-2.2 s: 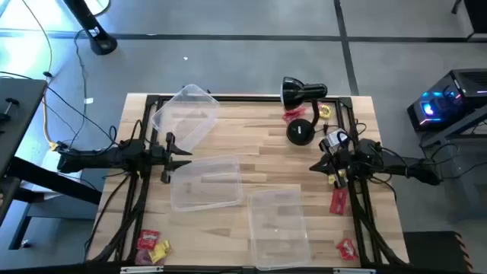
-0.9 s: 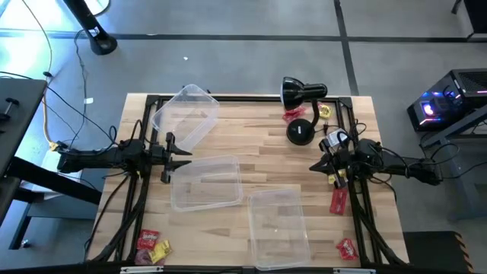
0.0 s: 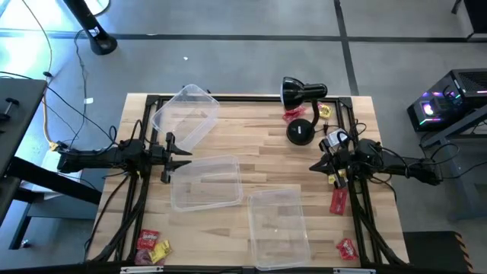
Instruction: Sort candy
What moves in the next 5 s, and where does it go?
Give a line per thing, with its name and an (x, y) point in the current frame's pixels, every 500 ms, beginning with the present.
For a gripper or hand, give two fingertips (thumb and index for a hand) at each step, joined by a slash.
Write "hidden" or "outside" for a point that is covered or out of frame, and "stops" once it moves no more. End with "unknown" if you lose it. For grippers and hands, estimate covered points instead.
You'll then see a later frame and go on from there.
clear plastic container: (206, 183) (206, 183) (206, 183) (206, 183) (206, 183) (206, 183) (206, 183) (206, 183) (208, 176) (216, 151) (220, 142)
robot's left gripper: (191, 156)/(191, 162) (191, 156)/(191, 162) (191, 156)/(191, 162) (158, 116)/(157, 120) (182, 100)/(183, 103) (175, 85)/(175, 88) (208, 127)/(206, 130) (211, 170)/(211, 170) (227, 166)/(227, 166) (234, 116)/(234, 116) (221, 87)/(221, 87)
robot's right gripper: (309, 169)/(309, 169) (309, 169)/(309, 169) (309, 169)/(309, 169) (309, 169)/(309, 169) (308, 161)/(308, 161) (332, 116)/(332, 116) (318, 105)/(318, 105) (283, 107)/(283, 107) stops

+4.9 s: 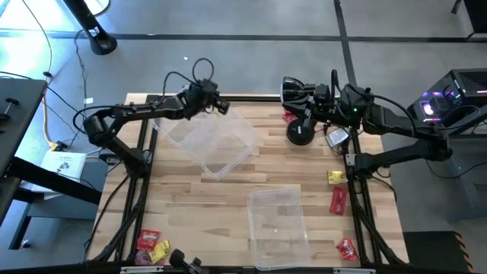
clear plastic container: (186, 117) (186, 117) (184, 116) (183, 115) (175, 113) (170, 111) stops
clear plastic container: (220, 142) (220, 142) (221, 138) (221, 133) (218, 123) (216, 116) (216, 116) (216, 115) (214, 113) stops
hand on the left: outside outside outside outside outside (159, 263)/(154, 264) outside outside (158, 251)/(150, 253) outside outside
robot's left gripper: (220, 92)/(220, 92) (226, 117)/(226, 117) (228, 119)/(228, 119) (222, 100)/(222, 100) (208, 91)/(208, 91) (196, 82)/(196, 82) (214, 79)/(214, 79) (209, 92)/(209, 92) (197, 88)/(197, 88) (205, 77)/(205, 77) (230, 110)/(230, 110)
robot's right gripper: (282, 104)/(282, 104) (283, 103)/(283, 103) (284, 102)/(284, 102) (284, 102)/(284, 102) (284, 103)/(284, 103) (284, 104)/(284, 104) (282, 105)/(282, 105) (272, 110)/(272, 110) (271, 116)/(271, 116) (281, 128)/(281, 128) (292, 210)/(292, 210)

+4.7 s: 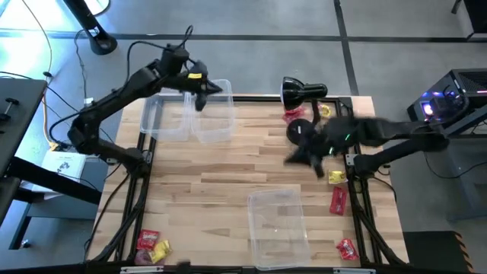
clear plastic container: (279, 229) (279, 229) (277, 210) (273, 173) (269, 157) (269, 155) (269, 154) (268, 150) (265, 138) (265, 123) (265, 120)
robot's left gripper: (222, 93)/(222, 93) (237, 117)/(237, 117) (224, 111)/(224, 111) (198, 99)/(198, 99) (203, 102)/(203, 102) (213, 122)/(213, 122) (221, 130)/(221, 130) (217, 132)/(217, 132) (213, 139)/(213, 139) (215, 135)/(215, 135) (223, 140)/(223, 140)
robot's right gripper: (284, 168)/(284, 168) (285, 207)/(285, 207) (269, 182)/(269, 182) (266, 143)/(266, 143) (257, 106)/(257, 106) (263, 151)/(263, 151) (285, 200)/(285, 200) (265, 190)/(265, 190) (256, 169)/(256, 169) (250, 139)/(250, 139) (281, 157)/(281, 157)

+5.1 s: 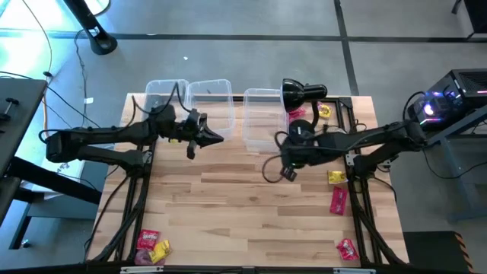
robot's left gripper: (223, 140)/(223, 140) (222, 138)/(222, 138) (222, 139)/(222, 139) (221, 134)/(221, 134) (217, 131)/(217, 131) (217, 121)/(217, 121) (217, 119)/(217, 119) (217, 121)/(217, 121) (214, 134)/(214, 134) (214, 132)/(214, 132) (214, 128)/(214, 128)
robot's right gripper: (287, 155)/(287, 155) (287, 133)/(287, 133) (289, 137)/(289, 137) (320, 152)/(320, 152) (332, 131)/(332, 131) (333, 107)/(333, 107) (331, 105)/(332, 108) (319, 91)/(321, 94) (320, 93)/(324, 96) (318, 105)/(322, 106) (319, 107)/(323, 109)

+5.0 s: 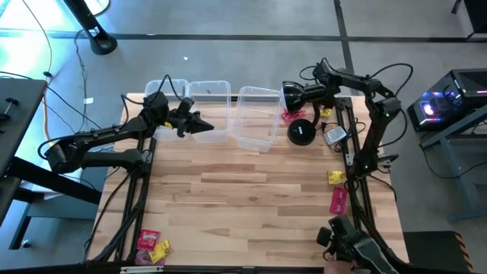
yellow and pink candy: (325, 111) (324, 106) (319, 94) (294, 60) (269, 59) (253, 109) (250, 130) stops
hand on the right: (327, 256)/(336, 254) (330, 255)/(338, 254) (332, 254)/(339, 253) outside outside outside outside outside outside (307, 266)/(315, 260) (307, 268)/(314, 262)
robot's right gripper: (319, 107)/(323, 109) (318, 111)/(319, 111) (319, 93)/(319, 93) (308, 53)/(308, 53) (260, 65)/(260, 65) (254, 93)/(255, 92) (280, 60)/(288, 55) (320, 63)/(328, 65) (302, 104)/(309, 107) (293, 106)/(299, 110) (294, 107)/(294, 107)

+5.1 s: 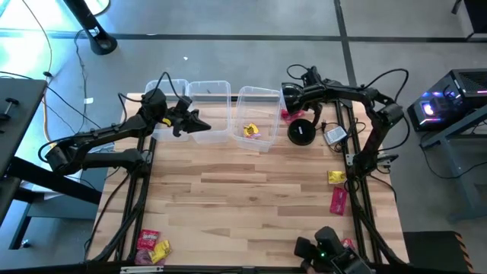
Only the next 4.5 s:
pink candy packet: (294, 113) (294, 113) (294, 113) (294, 113) (294, 113) (294, 113) (294, 113) (298, 107) (306, 65) (300, 46)
robot's left gripper: (210, 128)/(210, 128) (209, 132)/(209, 132) (209, 132)/(209, 132) (209, 131)/(209, 131) (209, 130)/(209, 130) (209, 130)/(209, 130) (209, 130)/(209, 130) (210, 128)/(210, 128) (213, 102)/(213, 102) (232, 87)/(231, 89)
robot's right gripper: (293, 107)/(294, 107) (291, 109)/(292, 110) (290, 109)/(297, 113) (299, 109)/(306, 113) (292, 109)/(299, 113) (296, 111)/(296, 111) (299, 106)/(299, 106) (307, 89)/(307, 89) (311, 65)/(311, 65) (308, 45)/(308, 45)

